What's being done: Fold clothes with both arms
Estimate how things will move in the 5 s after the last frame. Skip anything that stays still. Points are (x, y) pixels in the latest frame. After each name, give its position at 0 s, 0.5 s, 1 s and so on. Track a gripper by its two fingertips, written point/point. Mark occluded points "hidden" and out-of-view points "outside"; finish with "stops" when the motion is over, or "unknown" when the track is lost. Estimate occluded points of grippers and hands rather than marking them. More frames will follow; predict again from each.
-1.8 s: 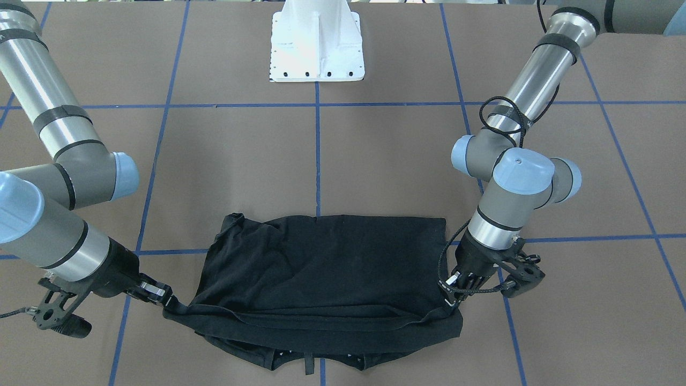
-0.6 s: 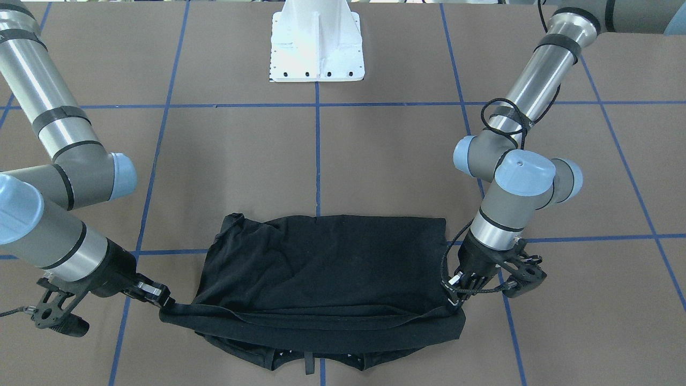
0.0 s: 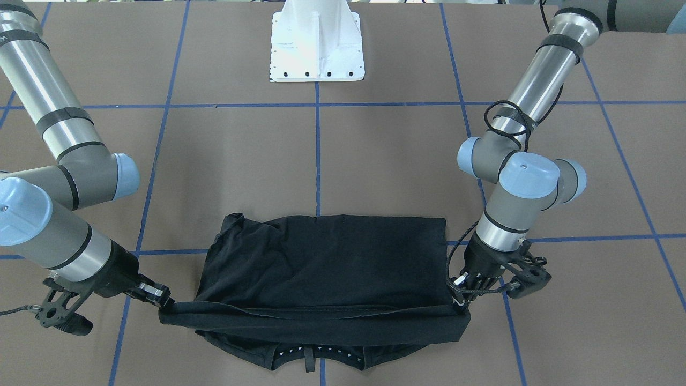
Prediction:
robot's left gripper: (458, 311)/(457, 311) (466, 316)/(466, 316) (469, 316)/(469, 316) (465, 314)/(465, 314) (465, 308)/(465, 308) (474, 293)/(454, 297) (474, 273)/(441, 275) (473, 255)/(439, 257) stops
robot's right gripper: (172, 305)/(167, 304) (177, 303)/(173, 302) (181, 301)/(177, 300) (185, 299)/(182, 298) (193, 295)/(184, 293) (194, 296)/(161, 289) (190, 285)/(155, 281) (216, 247)/(183, 244) (238, 237)/(205, 232) (241, 231)/(224, 229) (235, 210)/(233, 210)

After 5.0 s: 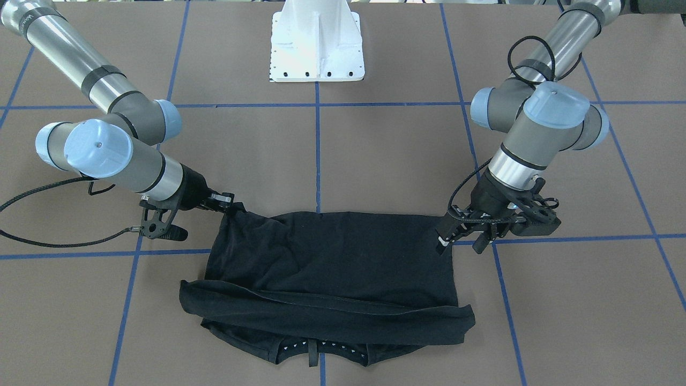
black T-shirt: (328, 284) (326, 242) (325, 200) (324, 168) (324, 168) (324, 168) (323, 168) (323, 168) (323, 167) (336, 191) (350, 216)
robot's left gripper: (474, 252)/(441, 254) (480, 250)/(447, 253) (487, 247)/(455, 250) (482, 242)/(450, 245) (426, 206)/(398, 209) (422, 198)/(395, 202) (425, 204)/(400, 209) (420, 207)/(401, 211) (403, 207)/(403, 208) (407, 234)/(406, 234) (422, 288)/(422, 289)
robot's right gripper: (235, 211)/(233, 211) (267, 124)/(266, 124) (307, 54)/(306, 54) (315, 64)/(297, 63) (293, 112)/(263, 110) (284, 129)/(255, 127) (285, 129)/(255, 129) (285, 129)/(255, 129) (284, 130)/(255, 129) (281, 137)/(252, 135) (278, 143)/(249, 142)

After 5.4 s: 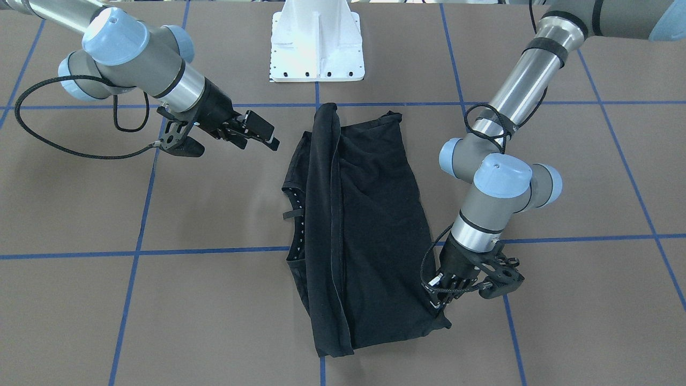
robot's left gripper: (434, 313)/(433, 314) (469, 329)/(449, 334) (489, 292)/(454, 293) (486, 258)/(454, 255) (482, 255)/(453, 252) (482, 255)/(453, 252) (481, 255)/(452, 253) (481, 255)/(452, 253) (476, 246)/(446, 243) (457, 211)/(429, 206) (457, 208)/(429, 204)
robot's right gripper: (277, 147)/(247, 146) (276, 149)/(246, 150) (293, 144)/(262, 146) (328, 129)/(297, 131) (335, 119)/(325, 121) (335, 130)/(335, 130) (334, 144)/(334, 144) (326, 148)/(326, 148) (329, 136)/(327, 136) (325, 129)/(302, 130) (326, 142)/(296, 141)

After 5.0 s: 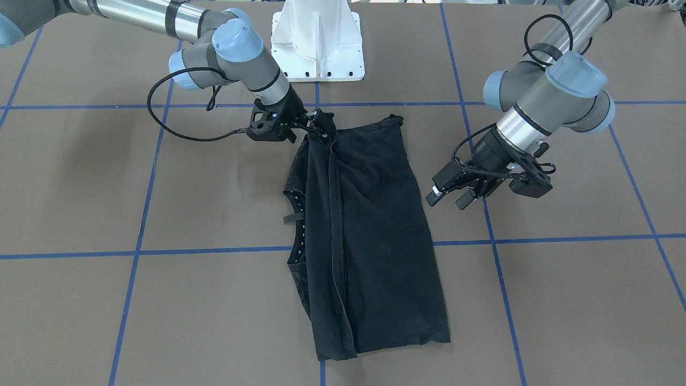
robot's left gripper: (457, 208)/(429, 204) (457, 208)/(429, 204) (457, 208)/(429, 204) (455, 208)/(428, 204) (454, 207)/(426, 203) (452, 207)/(425, 203) (445, 186)/(419, 182) (424, 138)/(400, 134) (403, 136)/(382, 134) (391, 132)/(386, 132) (389, 119)/(388, 119)
robot's right gripper: (326, 142)/(296, 141) (329, 147)/(299, 146) (332, 144)/(302, 142) (331, 142)/(302, 140) (331, 142)/(306, 140) (323, 142)/(319, 142) (324, 136)/(321, 136) (322, 131)/(319, 131) (319, 133)/(317, 133) (313, 134)/(310, 134) (304, 131)/(301, 131)

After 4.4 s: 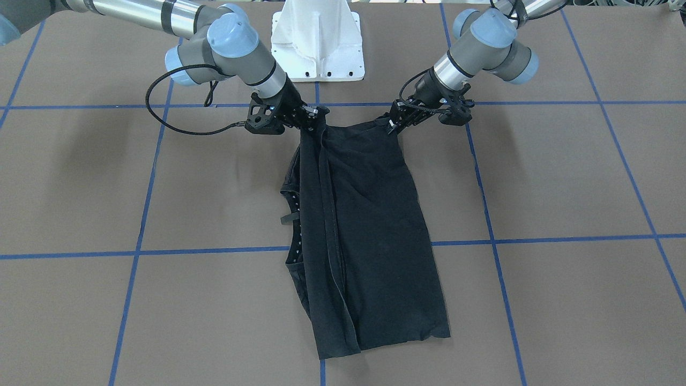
black T-shirt: (362, 238) (361, 232) (359, 226) (356, 216) (351, 199) (353, 198) (355, 197) (360, 201) (367, 216) (366, 219) (364, 221)
robot's left gripper: (392, 133)/(385, 133) (389, 120)/(388, 120) (389, 116)/(389, 116) (378, 109)/(378, 109) (367, 87)/(367, 87) (364, 65)/(363, 64) (384, 84)/(384, 84) (401, 146)/(401, 146) (429, 177)/(429, 177) (431, 198)/(431, 198) (429, 205)/(428, 205)
robot's right gripper: (313, 134)/(311, 134) (306, 132)/(304, 132) (295, 131)/(292, 131) (299, 122)/(297, 122) (292, 102)/(289, 102) (294, 89)/(291, 89) (298, 115)/(296, 115) (314, 168)/(311, 169) (325, 214)/(322, 214) (324, 236)/(320, 236) (330, 240)/(326, 240)

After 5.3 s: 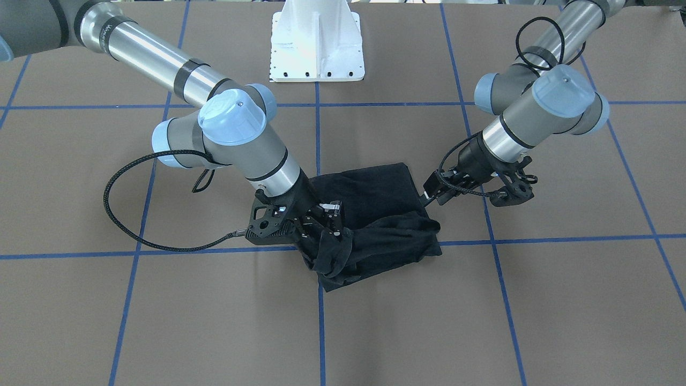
robot's left gripper: (435, 203)/(422, 204) (452, 201)/(424, 203) (462, 204)/(434, 205) (535, 226)/(502, 222) (650, 251)/(604, 240) outside/(673, 231) outside outside outside outside/(683, 135) outside/(677, 131)
robot's right gripper: (336, 241)/(321, 241) (344, 233)/(305, 233) (341, 232)/(303, 232) (245, 280)/(203, 279) (80, 290)/(27, 296) outside outside outside outside outside outside

